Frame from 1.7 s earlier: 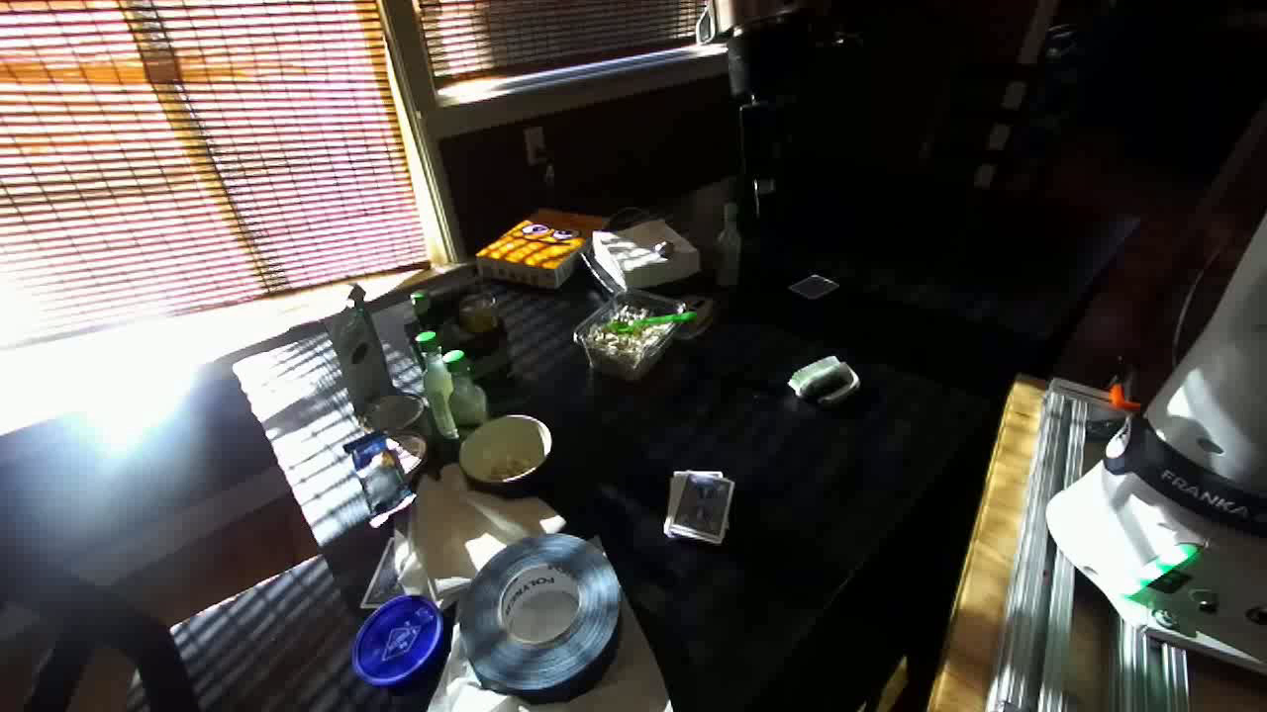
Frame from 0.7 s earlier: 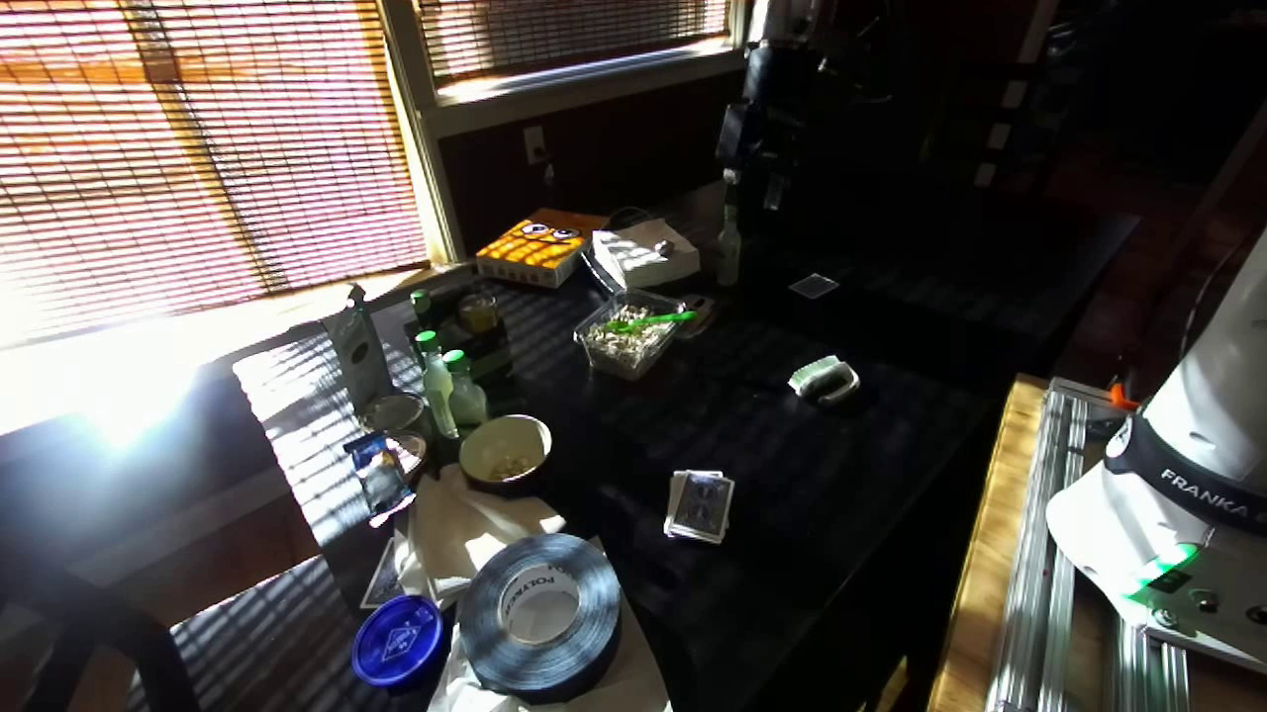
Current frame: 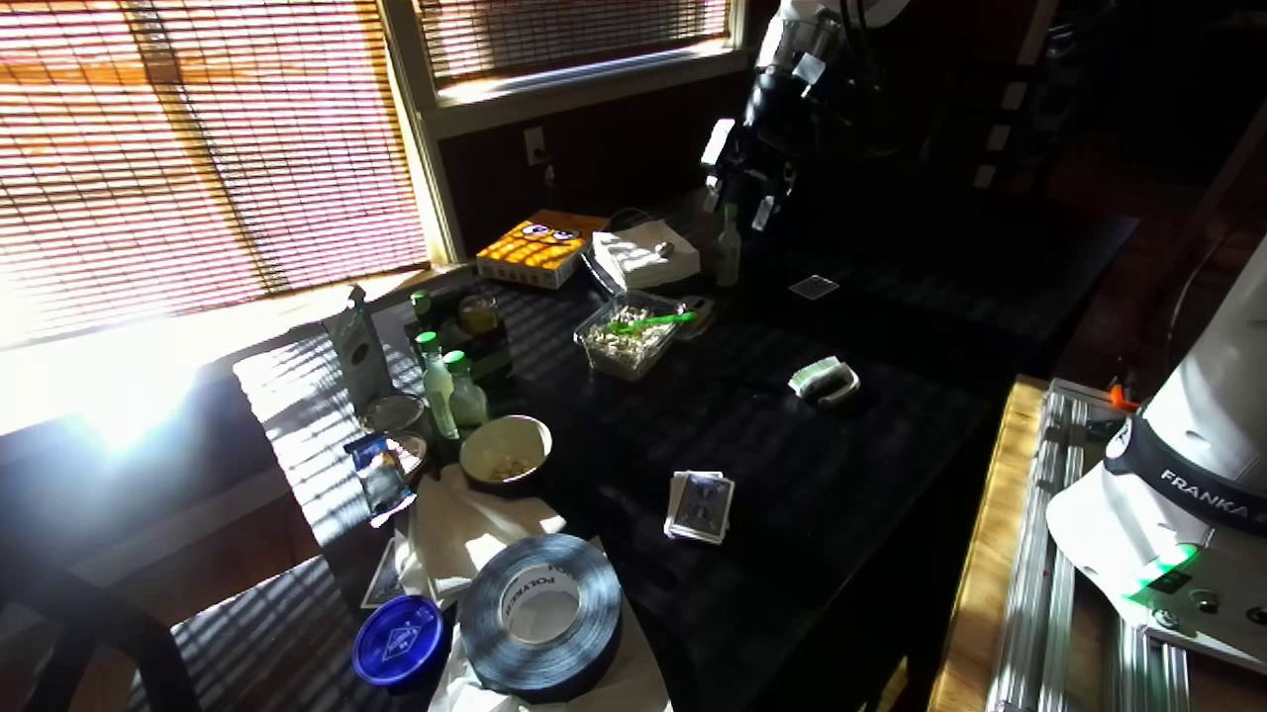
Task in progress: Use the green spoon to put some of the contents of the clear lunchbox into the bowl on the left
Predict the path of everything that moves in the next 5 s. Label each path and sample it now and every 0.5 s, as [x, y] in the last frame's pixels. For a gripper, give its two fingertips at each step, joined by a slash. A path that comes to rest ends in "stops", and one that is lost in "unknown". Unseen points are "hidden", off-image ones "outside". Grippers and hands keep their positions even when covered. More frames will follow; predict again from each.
gripper: [760, 228]/[714, 213] [731, 237]/[688, 202] [724, 231]/[692, 189] [725, 239]/[694, 199] [720, 285]/[690, 248] [716, 330]/[685, 293] [708, 316]/[678, 280] [689, 274]/[661, 235] [707, 293]/[674, 260] [712, 328]/[675, 298] [694, 323]/[661, 291]

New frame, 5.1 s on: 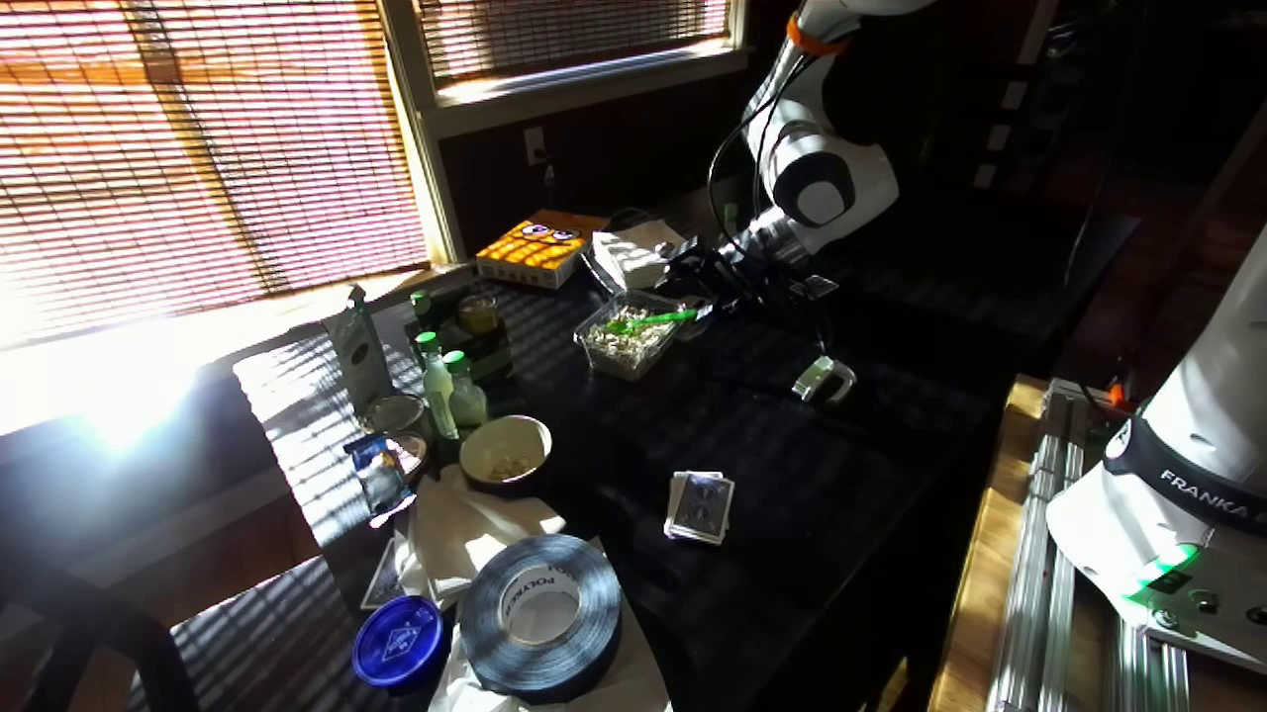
green spoon: [651, 320] [651, 319] [648, 318] [646, 318] [657, 305] [667, 299] [657, 298] [652, 290] [661, 316] [653, 336] [639, 352]
clear lunchbox with food: [630, 336] [630, 336] [630, 336] [630, 336] [630, 336] [630, 336] [630, 336] [630, 336] [625, 339] [611, 351] [594, 366]
gripper: [692, 322]/[660, 290] [685, 320]/[655, 289] [678, 322]/[658, 299] [666, 314]/[662, 310] [677, 297]/[673, 293] [717, 284]/[712, 282] [689, 283]/[685, 282] [684, 270]/[681, 270] [696, 309]/[692, 309] [681, 327]/[677, 325] [669, 339]/[665, 337]

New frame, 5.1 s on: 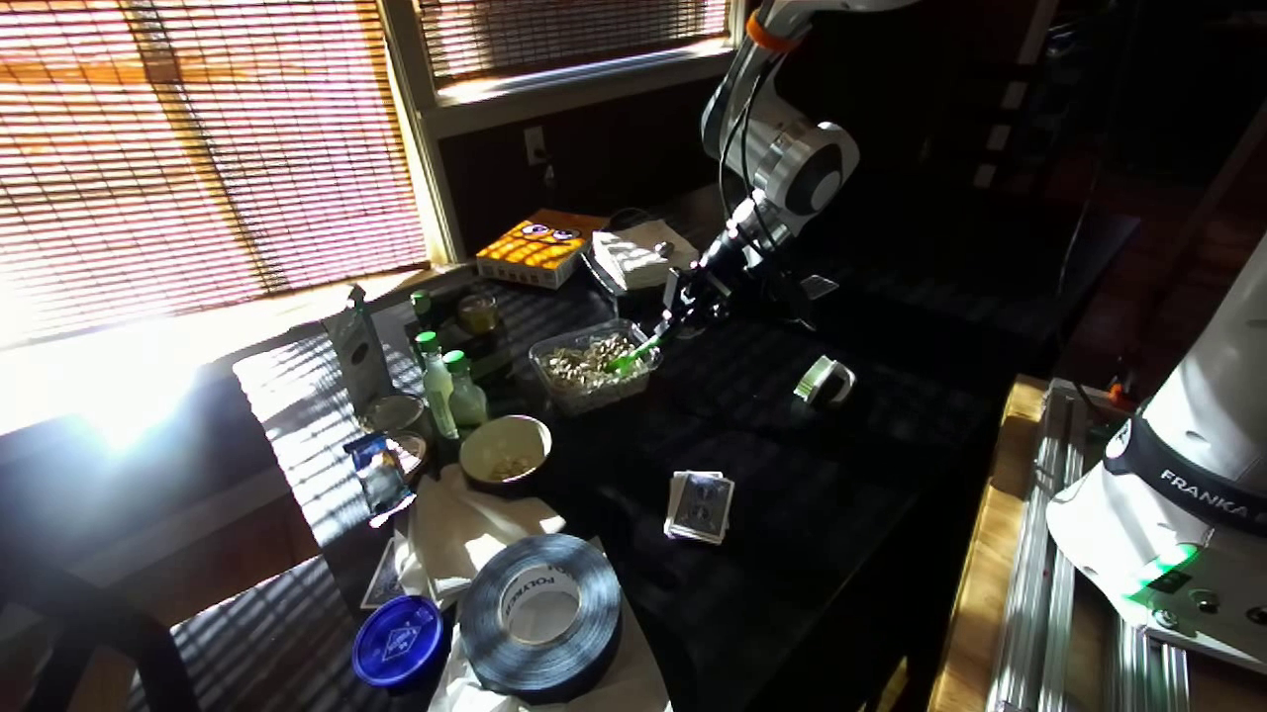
green spoon: [637, 354] [633, 347] [680, 304] [672, 302] [654, 321] [632, 345] [620, 366] [608, 373] [599, 376] [594, 378] [588, 365]
clear lunchbox with food: [592, 368] [593, 359] [638, 320] [642, 318] [623, 335] [599, 359] [585, 379] [578, 386] stops
gripper: [667, 341]/[663, 338] [664, 332]/[659, 330] [710, 291]/[706, 288] [700, 291]/[696, 288] [684, 309]/[680, 306] [665, 330]/[661, 326] [656, 354]/[652, 349] [642, 362]/[638, 357] [630, 368]/[626, 363] [623, 373]/[620, 368] [617, 364]/[615, 358]

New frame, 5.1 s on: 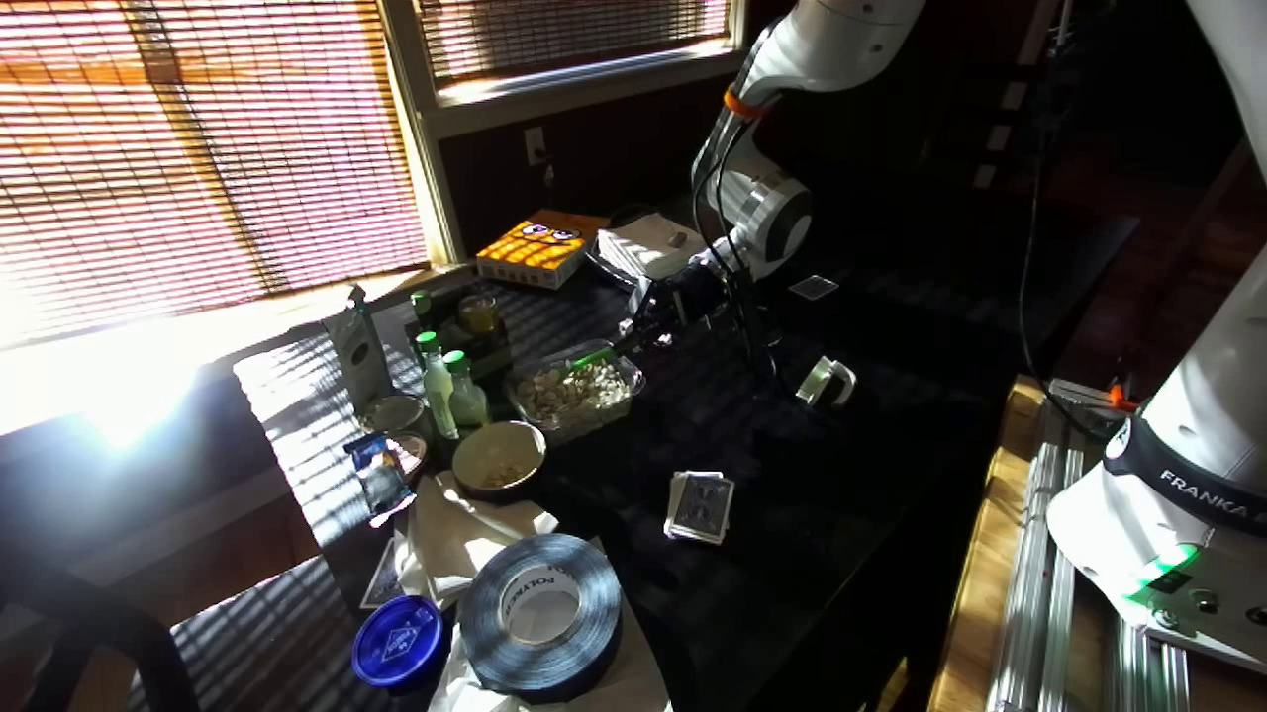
green spoon: [586, 362] [581, 335] [598, 322] [602, 318] [601, 319] [585, 346] [562, 388] [540, 421] [528, 420] [519, 415] [528, 387]
gripper: [619, 356]/[616, 350] [625, 329]/[623, 323] [642, 317]/[640, 311] [648, 312]/[646, 306] [648, 312]/[646, 306] [633, 335]/[631, 329] [611, 379]/[608, 374] [589, 405]/[586, 401] [575, 401]/[574, 400] [575, 396]/[576, 397] [580, 371]/[579, 371]

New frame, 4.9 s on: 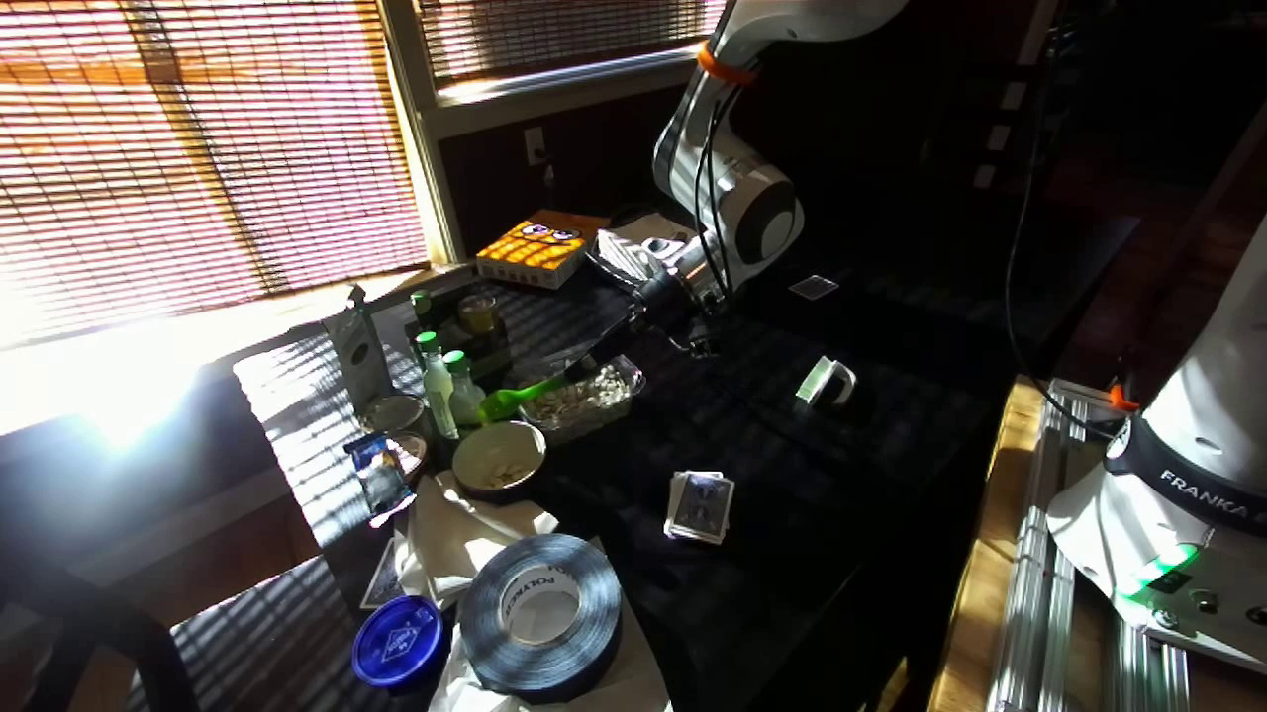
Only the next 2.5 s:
green spoon: [519, 398] [555, 362] [600, 366] [621, 353] [643, 339] [657, 330]
clear lunchbox with food: [574, 392] [574, 391] [578, 390] [597, 372] [617, 354] [630, 342]
gripper: [574, 381]/[574, 381] [607, 347]/[605, 345] [640, 351]/[637, 350] [672, 313]/[668, 313] [711, 294]/[691, 293] [682, 272]/[649, 268]

